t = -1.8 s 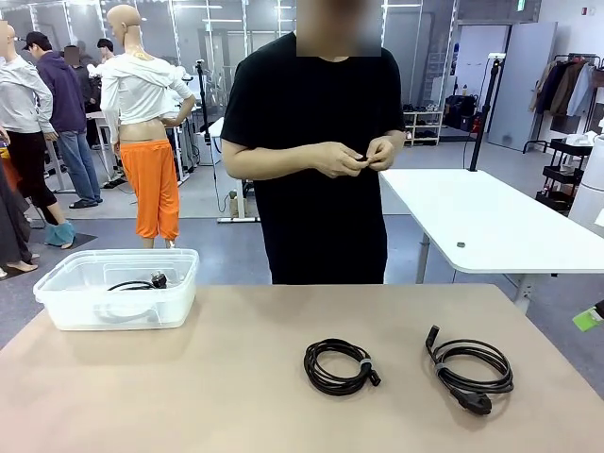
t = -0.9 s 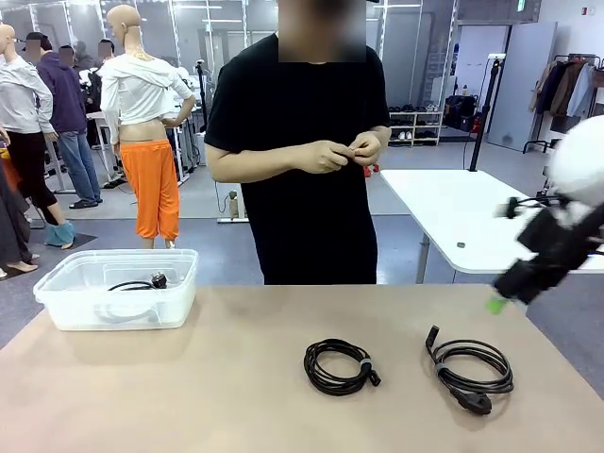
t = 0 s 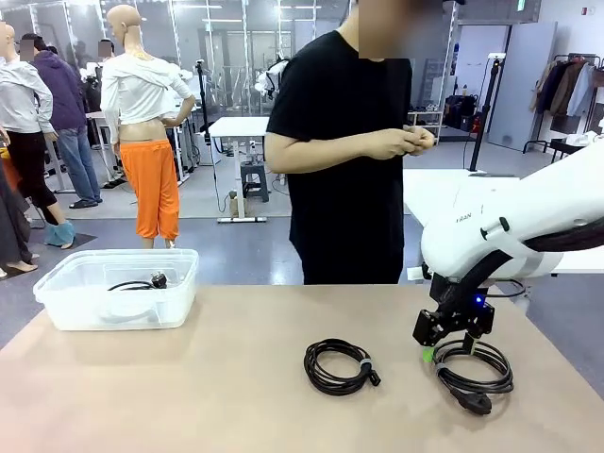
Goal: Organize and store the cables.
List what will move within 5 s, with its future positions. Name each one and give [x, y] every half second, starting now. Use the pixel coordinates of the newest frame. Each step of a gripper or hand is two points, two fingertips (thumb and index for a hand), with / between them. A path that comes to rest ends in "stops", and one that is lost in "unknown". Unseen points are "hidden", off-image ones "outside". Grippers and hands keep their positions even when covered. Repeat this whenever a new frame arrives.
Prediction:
coiled black power cord with plug: [472, 371] [472, 371] [472, 371] [472, 372] [476, 355] [480, 338] [481, 337] [475, 335] [407, 336] [327, 344] [279, 369]
coiled black cable with silver connector: [400, 147] [425, 154] [429, 164] [428, 166] [409, 164] [391, 161] [348, 166] [312, 172] hidden hidden [360, 176]
small grey cable tie: hidden hidden hidden hidden hidden hidden [331, 156] [308, 163] hidden hidden [354, 171]
hand on the left: [417, 136]/[423, 143] [453, 145]/[455, 154] [460, 235]/[464, 243] [459, 238]/[464, 243] [436, 196]/[441, 204] [414, 154]/[417, 164] [347, 148]/[346, 156] [307, 154]/[306, 162] [319, 156]/[319, 165] [342, 158]/[343, 170] [356, 157]/[353, 174]
hand on the right: [415, 139]/[406, 128] [445, 144]/[437, 140] [444, 160]/[457, 168] [443, 162]/[456, 171] [425, 161]/[431, 170] [408, 159]/[406, 169] [353, 164]/[349, 173] [313, 168]/[310, 176] [327, 167]/[325, 175] [349, 165]/[349, 173] [356, 166]/[356, 173]
robot's right gripper: [467, 354]/[428, 361] [468, 369]/[425, 373] [447, 378]/[436, 379] [441, 379]/[440, 379] [445, 372]/[437, 373] [452, 331]/[444, 331] [453, 330]/[445, 330] [450, 330]/[443, 330] [376, 324]/[369, 325] [298, 340]/[289, 342] [242, 370]/[234, 372]

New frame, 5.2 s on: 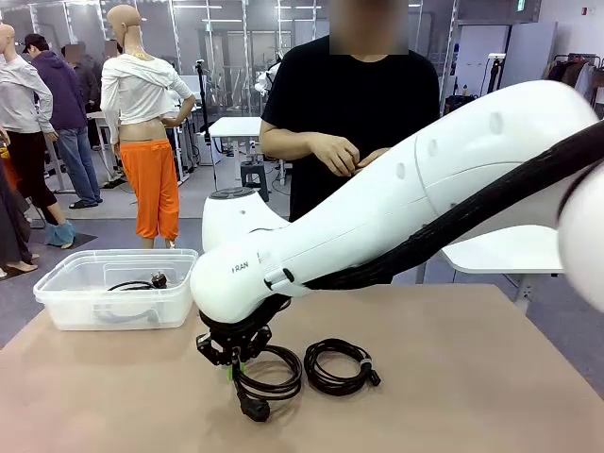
coiled black cable with silver connector: [363, 176] [363, 176] [361, 174] hidden hidden hidden [359, 162] stops
small grey cable tie: [357, 170] hidden hidden hidden hidden hidden [358, 158] stops
hand on the left: [359, 156]/[355, 173] [360, 157]/[357, 172] [358, 153]/[355, 167] [355, 151]/[354, 163] stops
hand on the right: [359, 165]/[359, 173] [361, 163]/[360, 171] [359, 160]/[358, 167] [359, 156]/[358, 164] [359, 155]/[358, 162] [359, 155]/[358, 162] [360, 154]/[358, 161] stops
robot's left gripper: outside outside outside outside [68, 311]/[48, 308] [172, 315]/[133, 320] [216, 342]/[172, 345] [215, 337]/[173, 340] [217, 338]/[174, 342] [216, 346]/[170, 348] [234, 357]/[185, 360]
robot's right gripper: [234, 376]/[226, 378] [241, 373]/[202, 378] [249, 359]/[203, 363] [297, 316]/[250, 319] [378, 294]/[339, 301] [469, 306]/[445, 320] [528, 289]/[515, 306] [528, 292]/[516, 308] [534, 289]/[522, 306] [557, 297]/[560, 323] [562, 318]/[566, 344]

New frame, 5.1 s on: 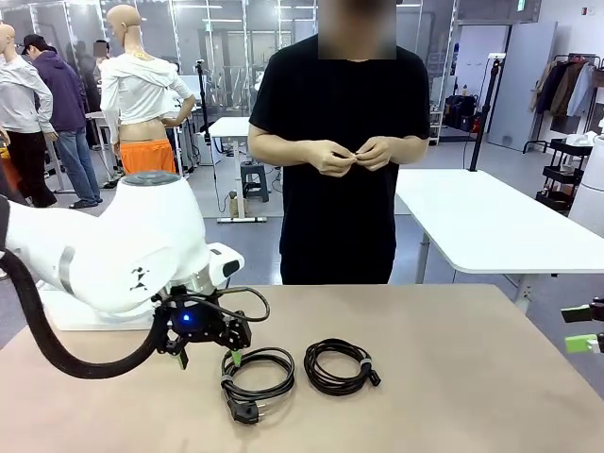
coiled black power cord with plug: [257, 378] [257, 378] [257, 378] [257, 378] [252, 380] [241, 362] [227, 336] [225, 332] [208, 312] [156, 260] [119, 251]
coiled black cable with silver connector: [356, 161] [355, 162] [354, 164] [353, 165] [362, 175] [375, 191] [397, 226] [426, 277] [439, 320] [454, 342] [460, 349]
small grey cable tie: [355, 157] [354, 159] [353, 160] [352, 162] [361, 173] [370, 192] [383, 233] [412, 293] [421, 330] [426, 345] [431, 352]
hand on the left: [353, 156]/[356, 160] [353, 159]/[355, 165] [353, 162]/[352, 167] [352, 164]/[349, 170] [360, 168]/[357, 179] [366, 185]/[363, 196] [362, 216]/[358, 229] [340, 257]/[335, 271] [315, 235]/[311, 246] [305, 233]/[303, 241] [303, 236]/[300, 243]
hand on the right: [357, 153]/[356, 158] [356, 155]/[355, 160] [355, 157]/[355, 161] [355, 159]/[354, 163] [368, 171]/[365, 178] [385, 189]/[386, 197] [402, 219]/[412, 224] [428, 259]/[440, 266] [441, 306]/[463, 313] [466, 331]/[489, 341] [461, 319]/[483, 332]
robot's left gripper: [236, 362]/[187, 364] [241, 373]/[194, 378] [238, 378]/[195, 387] [236, 386]/[208, 391] [227, 386]/[219, 388] [218, 356]/[211, 357] [203, 314]/[196, 314] [202, 316]/[194, 316] [190, 302]/[183, 301] [133, 242]/[127, 242] [97, 239]/[91, 240]

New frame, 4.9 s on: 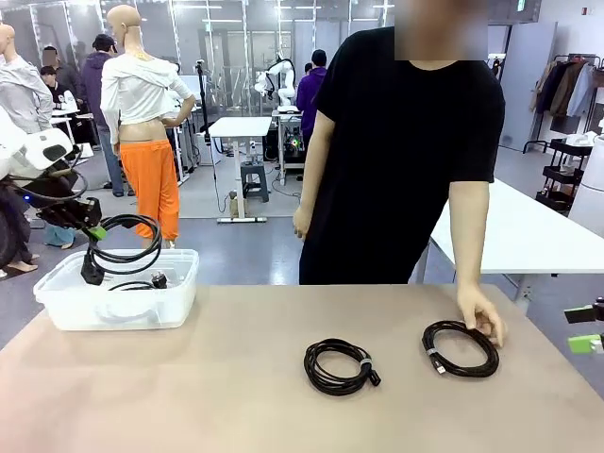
coiled black power cord with plug: [121, 247] [111, 264] [115, 277] [124, 288] stops
hand on the left: [304, 232]/[301, 240] [302, 250]/[298, 258] [288, 272]/[286, 281] [284, 279]/[281, 291] [267, 279]/[264, 291] [270, 279]/[266, 291] [261, 267]/[259, 277] [277, 255]/[274, 264] [267, 262]/[264, 270] [229, 271]/[226, 280] [211, 276]/[207, 285]
hand on the right: [471, 327]/[496, 344] [421, 283]/[428, 287] [397, 261]/[400, 268] [383, 258]/[386, 263] [381, 255]/[385, 261] [383, 256]/[387, 262] [361, 272]/[365, 280] [376, 271]/[379, 279] [377, 270]/[380, 277] [334, 272]/[337, 280] [315, 277]/[320, 284]
robot's left gripper: [100, 236]/[95, 236] [95, 257]/[89, 257] [100, 272]/[94, 272] [110, 267]/[82, 270] [112, 259]/[79, 262] [114, 259]/[79, 263] [114, 260]/[79, 264] [114, 260]/[79, 264] [113, 237]/[82, 238] [33, 261]/[18, 251] outside

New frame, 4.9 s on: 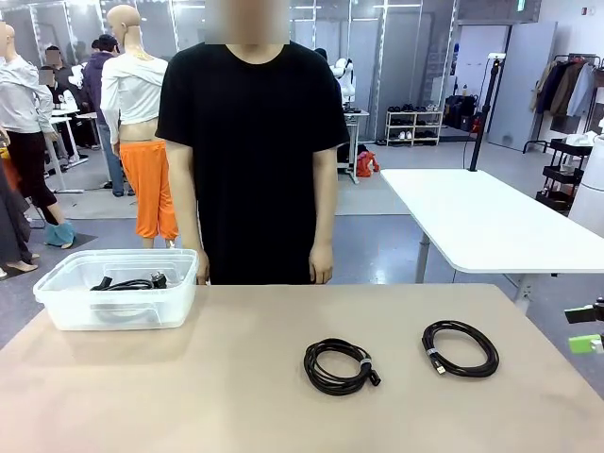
hand on the left: [207, 276]/[203, 285] [226, 277]/[223, 287] [234, 277]/[230, 287] stops
hand on the right: [312, 277]/[317, 284] [324, 277]/[329, 285] [332, 277]/[337, 285] [339, 277]/[343, 285] [337, 277]/[343, 285] stops
robot's right gripper: [566, 319]/[570, 345] [566, 319]/[570, 345] [566, 318]/[570, 345] [559, 316]/[560, 339] [454, 305]/[433, 314] [408, 339]/[377, 346] [406, 348]/[368, 357] [397, 352]/[359, 361] [390, 355]/[352, 365] [376, 366]/[362, 370] [374, 370]/[366, 372]

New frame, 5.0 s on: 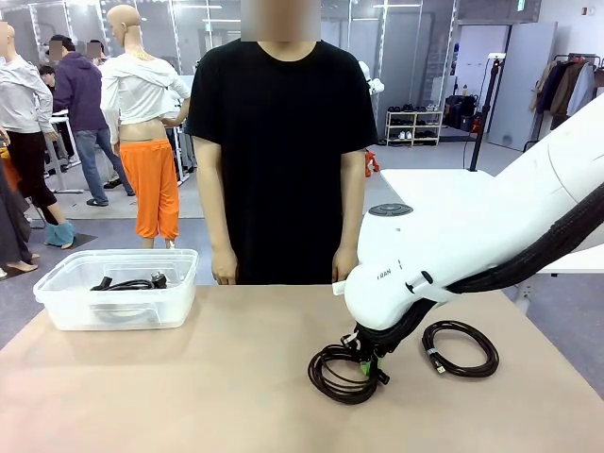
coiled black extension cable: [345, 374] [346, 372] [345, 368] [336, 351] [294, 350] [234, 365] [227, 371] stops
robot's right gripper: [374, 370]/[366, 372] [374, 369]/[367, 371] [374, 369]/[367, 371] [370, 347]/[362, 348] [322, 346]/[314, 348] [258, 362]/[250, 364] [266, 365]/[235, 370] [275, 348]/[231, 353] [332, 315]/[292, 325] [405, 315]/[382, 330] [499, 332]/[489, 350]

